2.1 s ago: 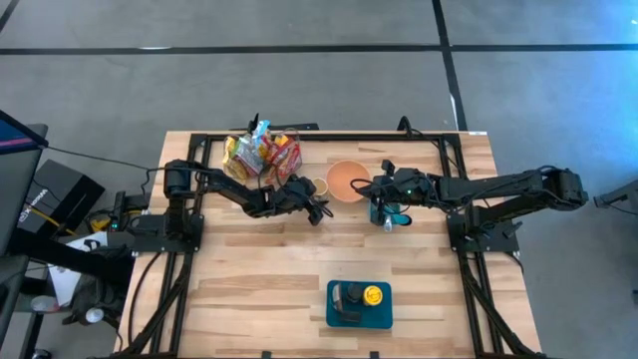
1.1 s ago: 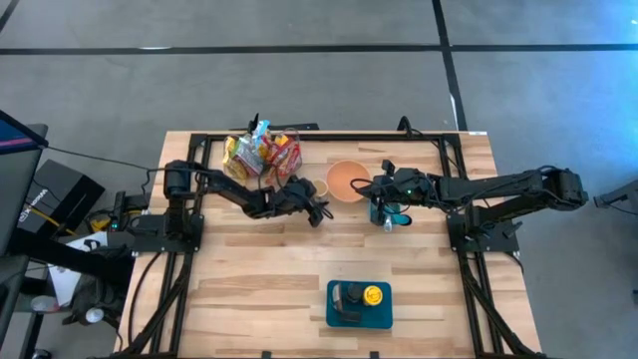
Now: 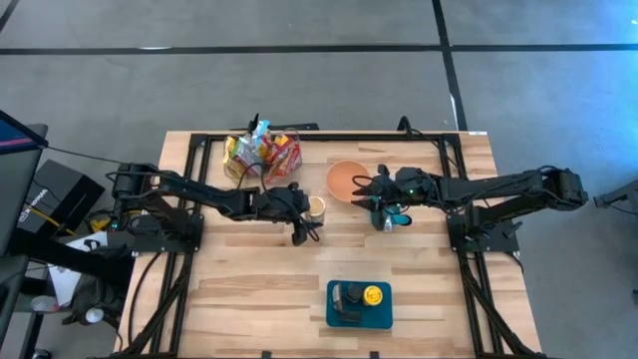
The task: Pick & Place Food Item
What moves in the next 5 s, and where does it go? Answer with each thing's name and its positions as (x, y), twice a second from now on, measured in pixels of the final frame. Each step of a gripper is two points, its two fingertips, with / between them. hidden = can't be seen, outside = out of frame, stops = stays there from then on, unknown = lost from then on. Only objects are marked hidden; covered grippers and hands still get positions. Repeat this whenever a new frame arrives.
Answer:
paper cup: (315, 208) (316, 208) (317, 210) (317, 211) (316, 212) (316, 212) (317, 212) (317, 212) (318, 211) (320, 210) (330, 210)
robot's right gripper: (351, 200)/(352, 193) (347, 214)/(348, 194) (336, 217)/(337, 196) (328, 218)/(329, 197) (319, 221)/(319, 198) (313, 225)/(313, 201) (313, 223)/(313, 201) (313, 221)/(313, 203) (313, 222)/(314, 204) (316, 220)/(317, 202) (324, 219)/(325, 201)

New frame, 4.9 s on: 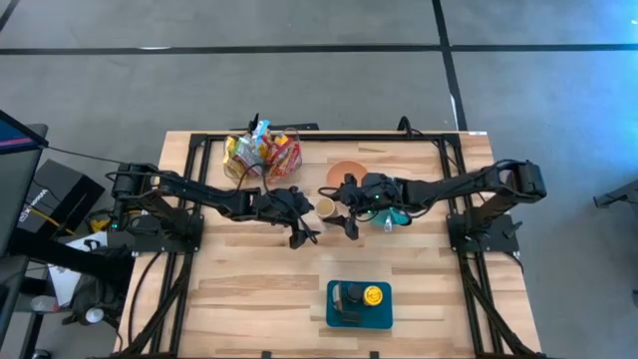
paper cup: (326, 209) (344, 211) (366, 252) (378, 286) (382, 309) stops
robot's right gripper: (322, 219)/(322, 202) (339, 223)/(339, 204) (364, 261)/(358, 240) (378, 298)/(372, 275) (381, 322)/(377, 298) (378, 326)/(376, 302) (377, 328)/(376, 304) (379, 325)/(379, 301) stops

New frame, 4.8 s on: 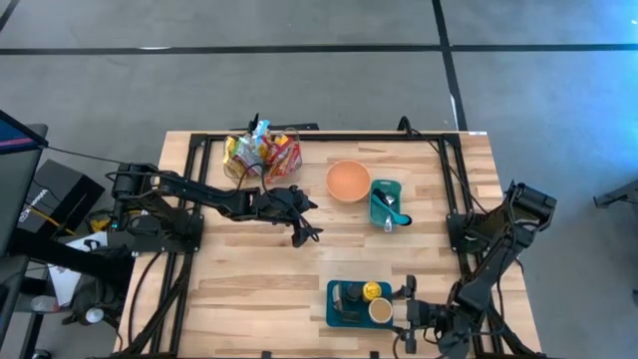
robot's left gripper: (318, 208)/(322, 231) (317, 208)/(322, 231) (317, 208)/(322, 231) (317, 208)/(322, 231) (317, 208)/(322, 230) (317, 208)/(322, 231) (317, 208)/(322, 231) (317, 208)/(322, 231) (320, 207)/(325, 229) (323, 206)/(326, 223) (318, 199)/(320, 211)
robot's right gripper: (376, 322)/(377, 299) (374, 324)/(375, 301) (370, 323)/(371, 300) (367, 324)/(368, 302) (369, 327)/(369, 305) (371, 333)/(369, 304) (376, 338)/(373, 306) (375, 331)/(373, 299) (377, 331)/(375, 297) (368, 318)/(367, 285) (352, 289)/(355, 261)

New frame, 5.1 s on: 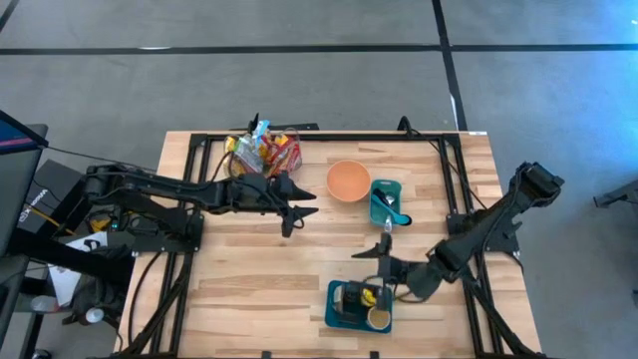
robot's left gripper: (317, 198)/(319, 209) (314, 196)/(315, 202) (303, 177)/(303, 179) (276, 169)/(276, 169) (251, 166)/(251, 166) (239, 167)/(239, 167) (228, 171)/(228, 171) (219, 176)/(219, 176) (231, 179)/(231, 179) (245, 191)/(245, 191) (249, 198)/(249, 198)
robot's right gripper: (350, 283)/(352, 258) (346, 245)/(346, 244) (353, 202)/(353, 202) (375, 191)/(375, 191) (394, 187)/(394, 187) (423, 180)/(423, 180) (435, 182)/(435, 182) (432, 184)/(432, 184) (419, 192)/(419, 191) (409, 203)/(409, 203) (401, 217)/(401, 217)

